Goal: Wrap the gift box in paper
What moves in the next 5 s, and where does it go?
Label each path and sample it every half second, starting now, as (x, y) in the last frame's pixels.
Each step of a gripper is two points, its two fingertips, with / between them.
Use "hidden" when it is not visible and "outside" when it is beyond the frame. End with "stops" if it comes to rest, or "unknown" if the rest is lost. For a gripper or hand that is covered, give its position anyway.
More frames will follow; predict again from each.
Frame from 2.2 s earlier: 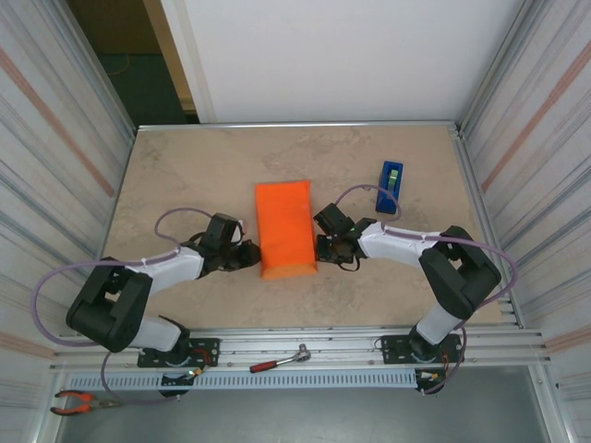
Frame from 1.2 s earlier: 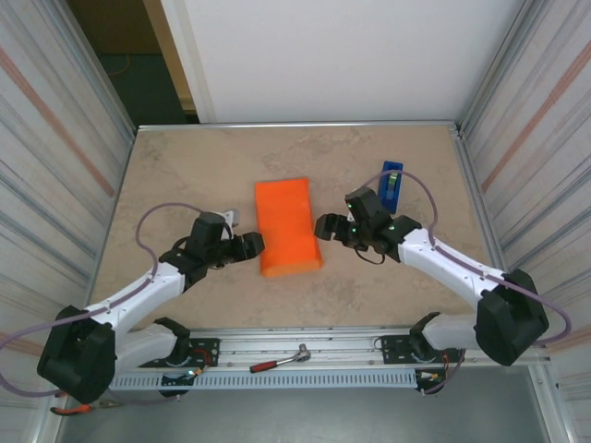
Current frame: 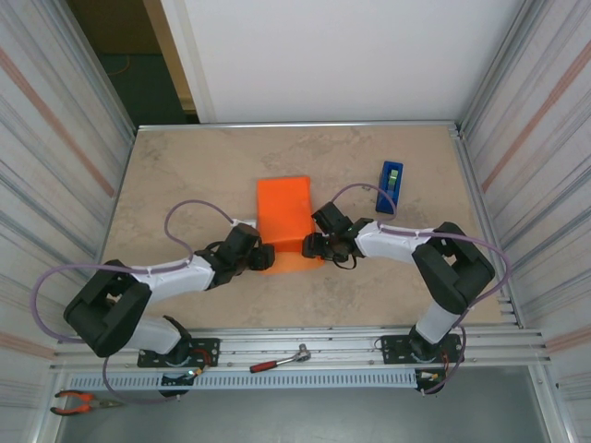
robot's left gripper: (250, 251)/(269, 251) (260, 254)/(273, 255) (263, 253)/(268, 253) (264, 253)/(266, 253) (265, 252)/(266, 252) (260, 250)/(271, 251) (257, 247)/(269, 247) (263, 251)/(265, 251) (263, 251)/(265, 251) (253, 239)/(272, 239) (240, 202)/(259, 194)
robot's right gripper: (308, 250)/(326, 252) (307, 250)/(318, 251) (308, 250)/(318, 252) (300, 247)/(324, 252) (310, 243)/(323, 246) (313, 252)/(313, 252) (313, 252)/(313, 252) (301, 249)/(318, 253) (301, 241)/(322, 246) (304, 243)/(325, 248) (300, 190)/(326, 200)

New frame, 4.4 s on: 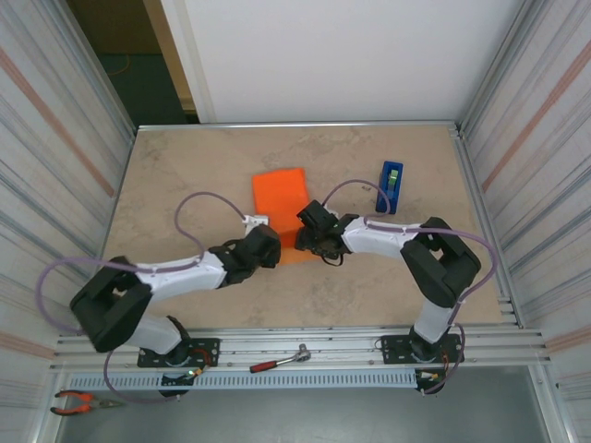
gift box in orange wrapping paper: (284, 216) (286, 217) (287, 218) (288, 220) (292, 227) (293, 227) (293, 226) (293, 225) (291, 222) (285, 217) (285, 216)
robot's left gripper: (256, 244)/(274, 245) (237, 208)/(258, 201) (254, 193)/(270, 184) (263, 187)/(268, 184) (266, 194)/(276, 189) (244, 177)/(258, 169) (252, 237)/(273, 238) (261, 253)/(284, 257) (260, 248)/(284, 251) (252, 239)/(276, 243) (252, 237)/(276, 241)
robot's right gripper: (302, 242)/(323, 247) (300, 206)/(327, 215) (297, 171)/(318, 184) (291, 183)/(305, 193) (291, 190)/(305, 201) (305, 181)/(328, 195) (309, 231)/(338, 236) (316, 242)/(345, 246) (312, 239)/(341, 243) (293, 250)/(312, 249) (305, 241)/(326, 243)

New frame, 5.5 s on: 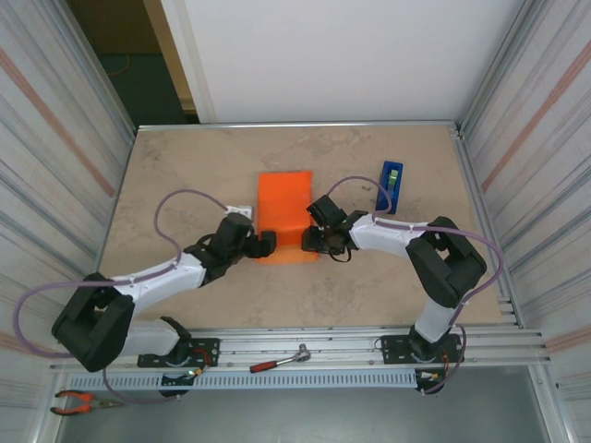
robot's left gripper: (244, 234)/(271, 236) (258, 250)/(272, 250) (265, 247)/(270, 247) (265, 246)/(273, 246) (267, 246)/(267, 246) (266, 246)/(267, 246) (265, 245)/(268, 245) (266, 244)/(269, 244) (266, 244)/(269, 244) (261, 241)/(273, 243) (254, 226)/(271, 227)

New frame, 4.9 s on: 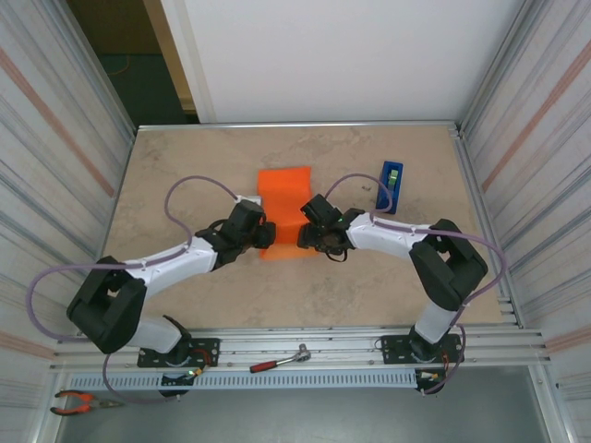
robot's left gripper: (253, 227)/(270, 228) (254, 226)/(273, 229) (249, 221)/(277, 227) (254, 203)/(282, 219) (269, 206)/(289, 232) (268, 208)/(285, 235) stops
robot's right gripper: (305, 240)/(325, 244) (305, 230)/(329, 235) (304, 233)/(328, 238) (310, 230)/(333, 236) (310, 231)/(334, 237) (310, 229)/(334, 236) (321, 232)/(339, 239) (311, 231)/(322, 235) (311, 234)/(322, 237) (312, 236)/(331, 242) (316, 240)/(332, 245)

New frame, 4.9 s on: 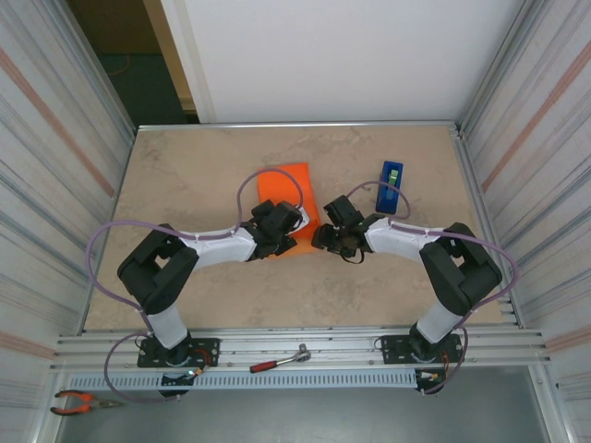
robot's left gripper: (269, 209)/(285, 235) (271, 209)/(287, 235) (269, 202)/(288, 229) (264, 207)/(281, 232) (264, 205)/(281, 231) (264, 206)/(281, 231) (264, 206)/(281, 231) (264, 207)/(281, 232) (264, 209)/(281, 234) (267, 197)/(281, 210) (277, 211)/(288, 221)
robot's right gripper: (317, 241)/(333, 246) (312, 232)/(331, 238) (313, 229)/(332, 236) (313, 231)/(332, 237) (314, 238)/(330, 243) (318, 240)/(326, 243) (321, 243)/(322, 244) (312, 237)/(312, 237) (306, 232)/(307, 233) (308, 238)/(309, 238) (308, 237)/(308, 238)

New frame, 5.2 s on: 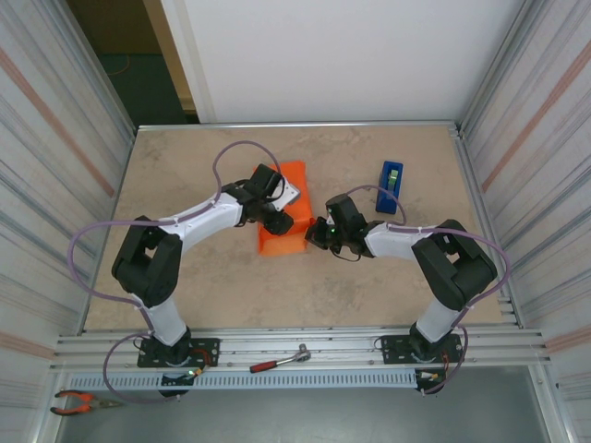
robot's right gripper: (306, 236)/(306, 236) (302, 230)/(302, 230) (297, 225)/(297, 226) (289, 227)/(295, 233) (312, 235)/(312, 236) (308, 236)/(308, 236) (297, 239)/(297, 239) (310, 229)/(311, 229) (322, 219)/(322, 220) (313, 224)/(314, 224) (310, 228)/(310, 228)

